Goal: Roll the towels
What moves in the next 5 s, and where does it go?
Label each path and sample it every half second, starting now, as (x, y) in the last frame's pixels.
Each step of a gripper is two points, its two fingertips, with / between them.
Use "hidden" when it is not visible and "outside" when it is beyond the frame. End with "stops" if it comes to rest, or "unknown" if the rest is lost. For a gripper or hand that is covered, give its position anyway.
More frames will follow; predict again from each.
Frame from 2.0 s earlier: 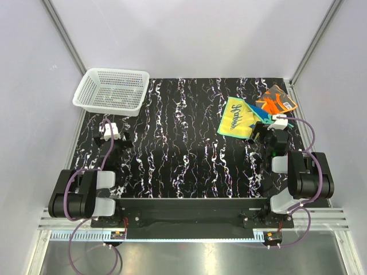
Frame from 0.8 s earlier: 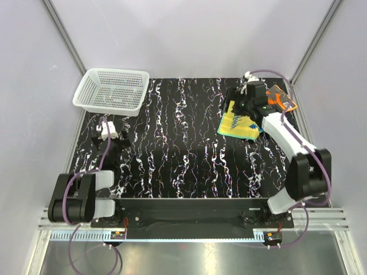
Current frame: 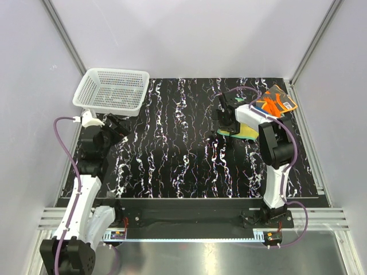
blue, green and yellow crocodile towel: (247, 119) (247, 119) (247, 119) (234, 117) (187, 109) (141, 116) (159, 156) (163, 161) stops
orange and grey towel: (276, 101) (276, 101) (276, 101) (265, 106) (227, 119) (173, 131) (171, 125) (171, 125) (175, 130) (187, 75) (188, 86)
robot's left gripper: (114, 131)/(129, 121) (115, 133)/(131, 124) (116, 133)/(131, 125) (116, 135)/(132, 128) (115, 137)/(132, 130) (112, 137)/(130, 131) (127, 135)/(144, 130) (162, 120)/(179, 118) (171, 124)/(171, 124) (169, 58)/(188, 55) (145, 114)/(164, 112)
robot's right gripper: (214, 133)/(230, 135) (211, 131)/(227, 132) (216, 131)/(226, 131) (219, 132)/(219, 132) (171, 69)/(171, 69) (208, 127)/(208, 127) (219, 162)/(219, 162) (225, 170)/(225, 170) (225, 174)/(225, 174) (225, 175)/(225, 175) (224, 178)/(224, 178)

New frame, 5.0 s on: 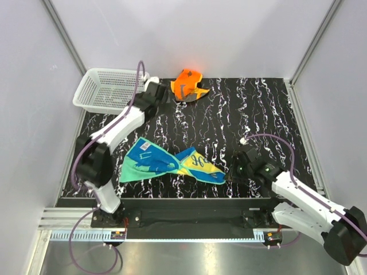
blue, green and yellow crocodile towel: (163, 163) (163, 163) (163, 163) (163, 163) (166, 166) (172, 167) (181, 122) (198, 99) (199, 118) (198, 133) (196, 147)
robot's left gripper: (147, 112)/(166, 110) (138, 135)/(156, 134) (136, 141)/(150, 140) (140, 139)/(151, 138) (150, 146)/(158, 146) (158, 148)/(158, 148) (158, 90)/(158, 90) (140, 108)/(140, 107) (148, 102)/(149, 102) (141, 115)/(142, 115) (131, 168)/(149, 162)
robot's right gripper: (225, 178)/(225, 178) (223, 180)/(223, 180) (224, 181)/(224, 181) (223, 182)/(223, 182) (227, 180)/(227, 180) (236, 174)/(236, 174) (233, 111)/(233, 111) (252, 111)/(252, 111) (251, 102)/(251, 102) (252, 119)/(252, 119) (244, 162)/(247, 166)

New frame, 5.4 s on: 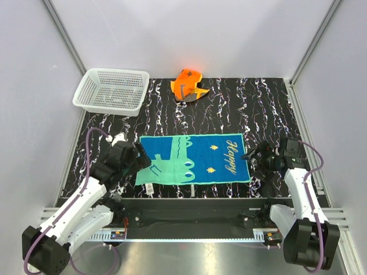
blue, green and yellow crocodile towel: (194, 159) (194, 159) (194, 159) (194, 159) (194, 159) (194, 159) (195, 159) (195, 158) (196, 157) (194, 152) (193, 149)
robot's left gripper: (133, 168)/(150, 161) (132, 175)/(145, 163) (130, 189)/(144, 177) (139, 180)/(141, 179) (139, 176)/(139, 176) (137, 171)/(137, 171) (137, 169)/(137, 169) (138, 168)/(138, 168) (138, 168)/(138, 168) (137, 160)/(137, 160) (140, 146)/(140, 146)
robot's right gripper: (242, 158)/(252, 173) (244, 158)/(255, 173) (245, 153)/(256, 168) (245, 152)/(257, 166) (247, 163)/(255, 175) (244, 175)/(252, 183) (245, 176)/(251, 182) (248, 178)/(249, 179) (249, 177)/(249, 177) (248, 158)/(248, 158) (244, 142)/(244, 142)

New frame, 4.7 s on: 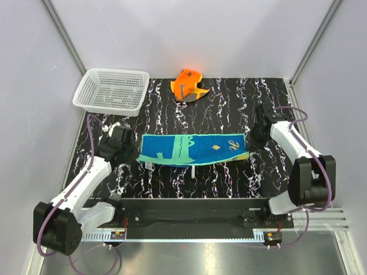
blue, green and yellow crocodile towel: (193, 150) (194, 148) (194, 145) (194, 144) (194, 144) (194, 144) (194, 143) stops
robot's left gripper: (137, 155)/(137, 155) (141, 143)/(141, 143) (138, 135)/(138, 135) (140, 139)/(141, 139) (131, 137)/(148, 130) (134, 143)/(139, 141) (140, 142)/(148, 139) (139, 133)/(149, 128) (146, 134)/(157, 130) (159, 139)/(171, 137) (162, 139)/(174, 138)
robot's right gripper: (247, 150)/(247, 150) (243, 139)/(243, 139) (246, 138)/(246, 138) (242, 138)/(246, 140) (240, 132)/(255, 140) (248, 135)/(251, 136) (243, 138)/(244, 138) (239, 127)/(248, 133) (242, 147)/(253, 156) (243, 150)/(247, 154) (249, 152)/(249, 152)

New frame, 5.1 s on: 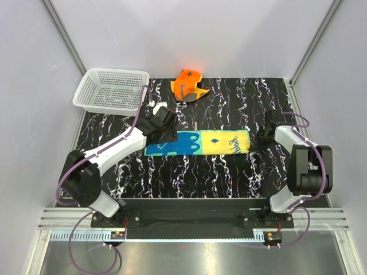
blue, green and yellow crocodile towel: (197, 143) (194, 143) (192, 145) (190, 145) (190, 145) (190, 145) (190, 145) (191, 145) (192, 145) (189, 145) (183, 144)
robot's left gripper: (162, 140)/(174, 138) (162, 143)/(174, 142) (162, 143)/(175, 142) (161, 143)/(173, 142) (160, 144)/(172, 143) (163, 136)/(176, 134) (214, 140)/(223, 141) (219, 147)/(227, 149) (220, 152)/(225, 153) (220, 153)/(224, 154) (207, 148)/(217, 152)
robot's right gripper: (250, 150)/(250, 150) (241, 149)/(241, 149) (224, 154)/(224, 154) (220, 155)/(220, 155) (216, 161)/(227, 157) (222, 142)/(238, 143) (234, 151)/(242, 160) (234, 148)/(239, 155) (236, 149)/(237, 150) (227, 144)/(231, 147) (247, 137)/(260, 148)

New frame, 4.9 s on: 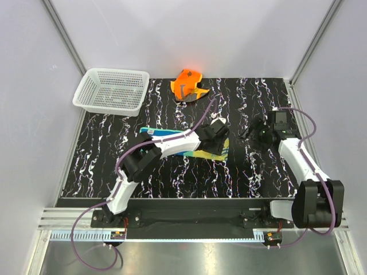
blue, green and yellow crocodile towel: (183, 144) (183, 144) (183, 144) (183, 144) (182, 144) (184, 146) (188, 148) (190, 150) (190, 151) stops
robot's left gripper: (209, 149)/(219, 152) (221, 148)/(233, 153) (225, 149)/(237, 157) (220, 154)/(227, 159) (220, 159)/(221, 159) (210, 154)/(211, 154) (217, 151)/(218, 151) (214, 155)/(214, 155) (214, 166)/(215, 165) (211, 167)/(212, 166) (211, 165)/(211, 165)
robot's right gripper: (240, 137)/(252, 146) (265, 136)/(278, 150) (263, 136)/(276, 151) (263, 137)/(275, 152) (262, 137)/(274, 152) (256, 133)/(268, 147) (237, 129)/(247, 141) (229, 141)/(236, 154) (221, 150)/(230, 161) (220, 158)/(228, 166) (217, 161)/(223, 165)

